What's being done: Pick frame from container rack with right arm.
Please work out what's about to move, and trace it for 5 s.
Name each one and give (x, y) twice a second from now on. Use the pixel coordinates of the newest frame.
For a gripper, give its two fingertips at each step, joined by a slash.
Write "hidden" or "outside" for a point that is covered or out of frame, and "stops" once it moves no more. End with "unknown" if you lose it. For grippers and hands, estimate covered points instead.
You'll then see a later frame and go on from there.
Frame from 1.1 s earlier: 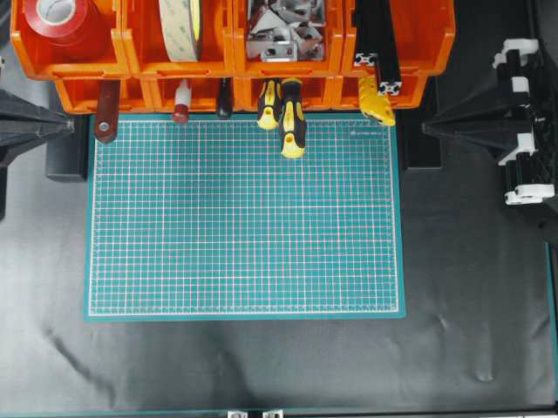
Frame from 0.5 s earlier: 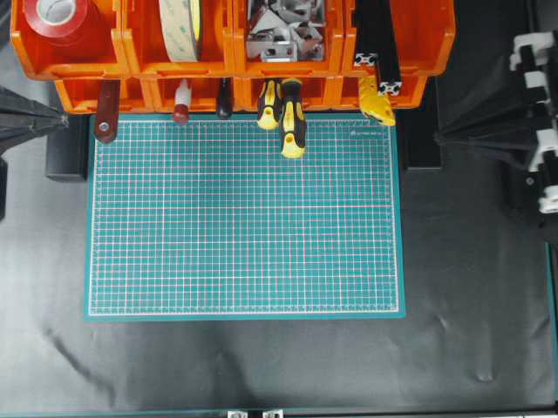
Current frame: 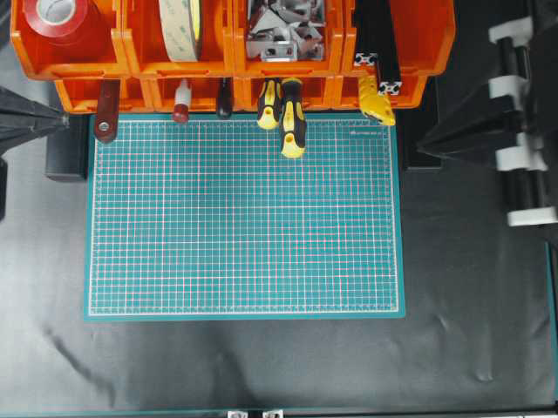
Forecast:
black aluminium frame bar: (383, 42) (383, 42) (383, 42) (383, 42) (383, 42) (391, 45) (401, 90) (343, 225) (296, 255) (264, 236) (255, 220)
robot's left gripper: (56, 105)/(55, 113) (56, 107)/(56, 115) (56, 111)/(55, 119) (56, 112)/(55, 120) (56, 112)/(55, 120) (55, 112)/(55, 120) (56, 112)/(55, 120) (45, 109)/(44, 117) (16, 100)/(15, 108) (10, 99)/(9, 107) (10, 99)/(9, 107)
robot's right gripper: (422, 153)/(421, 140) (404, 130)/(406, 118) (400, 157)/(410, 101) (380, 119)/(397, 58) (375, 108)/(388, 57) (384, 104)/(391, 80) (407, 160)/(417, 141) (350, 303)/(349, 294) (316, 331)/(306, 325) (291, 272)/(278, 264) (272, 254)/(259, 244)

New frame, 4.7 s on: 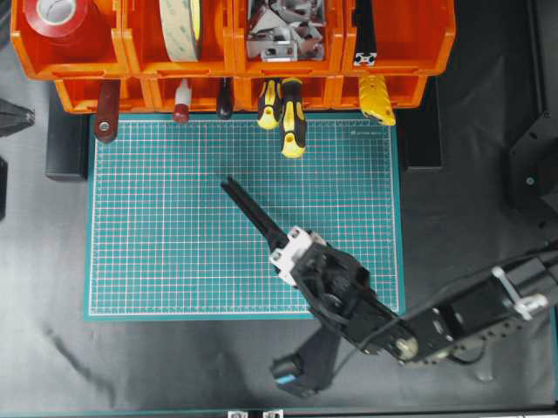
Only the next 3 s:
black aluminium frame bar: (259, 218) (253, 221) (257, 228) stops
robot's left gripper: (10, 98)/(9, 107) (11, 99)/(10, 108) (11, 99)/(9, 108) (15, 102)/(14, 111) (17, 108)/(16, 116) (21, 120)/(19, 129) (13, 132)/(11, 141)
robot's right gripper: (282, 254)/(269, 244) (276, 259)/(263, 248) (279, 277)/(264, 262) (291, 293)/(263, 255) (294, 287)/(292, 226) (346, 234)/(360, 159) (441, 171)/(452, 98)

